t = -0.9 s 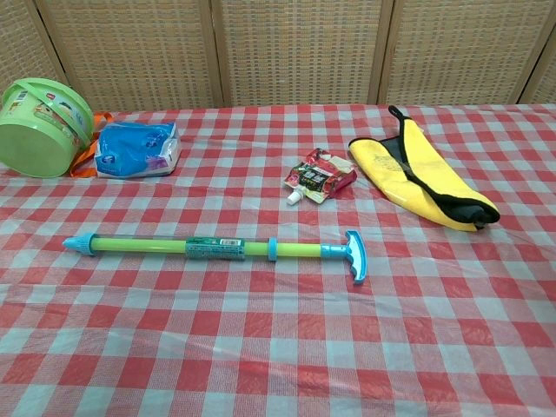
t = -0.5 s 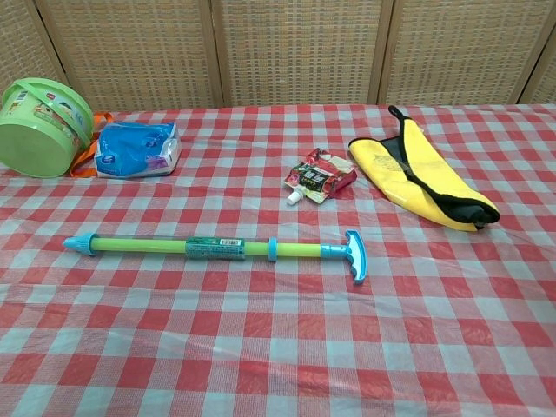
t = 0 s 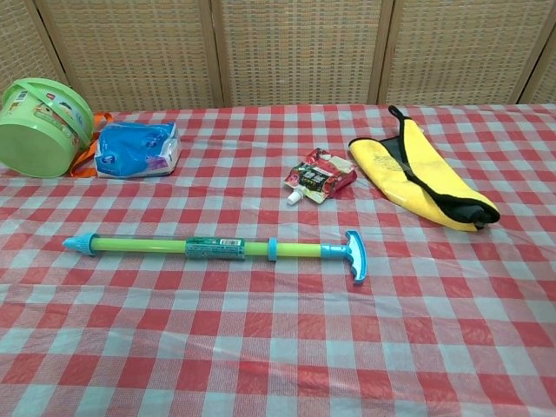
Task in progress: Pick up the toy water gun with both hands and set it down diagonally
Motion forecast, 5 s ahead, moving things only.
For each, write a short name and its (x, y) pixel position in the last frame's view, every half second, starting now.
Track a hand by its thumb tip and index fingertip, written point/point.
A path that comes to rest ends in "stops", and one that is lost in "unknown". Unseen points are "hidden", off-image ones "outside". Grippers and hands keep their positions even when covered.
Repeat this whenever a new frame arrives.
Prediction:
green and blue toy water gun: (217, 249) (217, 249) (217, 249) (217, 249) (217, 249) (221, 247) (226, 237) (209, 207) (186, 171) (191, 169) (193, 161)
left robot hand: outside outside outside outside outside outside outside outside outside (23, 173)/(53, 109) (73, 175)/(89, 131)
right robot hand: outside (443, 220)/(400, 96) (388, 239)/(354, 141) (322, 259)/(302, 199) (305, 258)/(294, 222) (312, 258)/(305, 233) (322, 253)/(318, 233) (318, 222)/(314, 202) (303, 180)/(301, 160) (301, 177)/(298, 156) (296, 171)/(294, 150)

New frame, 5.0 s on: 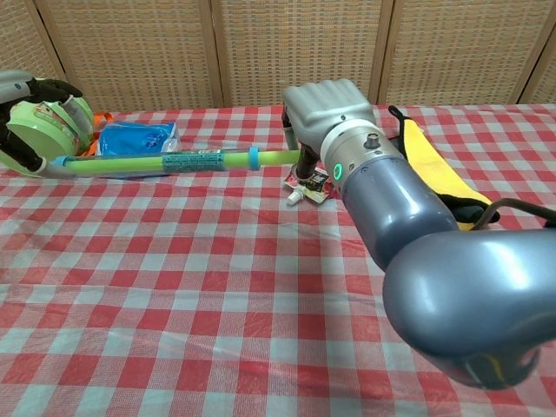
green and blue toy water gun: (193, 161) (205, 148) (213, 152) (213, 148) (213, 147) (215, 144) (227, 133) (242, 127) (274, 142) (295, 184) (297, 204)
left robot hand: (73, 175)/(89, 131) (96, 175)/(109, 140) (98, 166)/(107, 145) (90, 164)/(98, 143) (72, 169)/(80, 148) (44, 176)/(53, 154) (37, 168)/(45, 147) (40, 163)/(47, 143) (56, 166)/(72, 125) (59, 173)/(78, 99) outside
right robot hand: (296, 171)/(294, 150) (308, 160)/(305, 139) (317, 161)/(313, 141) (325, 155)/(322, 135) (342, 149)/(340, 129) (375, 136)/(373, 117) (410, 122)/(409, 103) (440, 115)/(441, 96) (467, 121)/(465, 100) (491, 138)/(487, 89) (512, 159)/(502, 70)

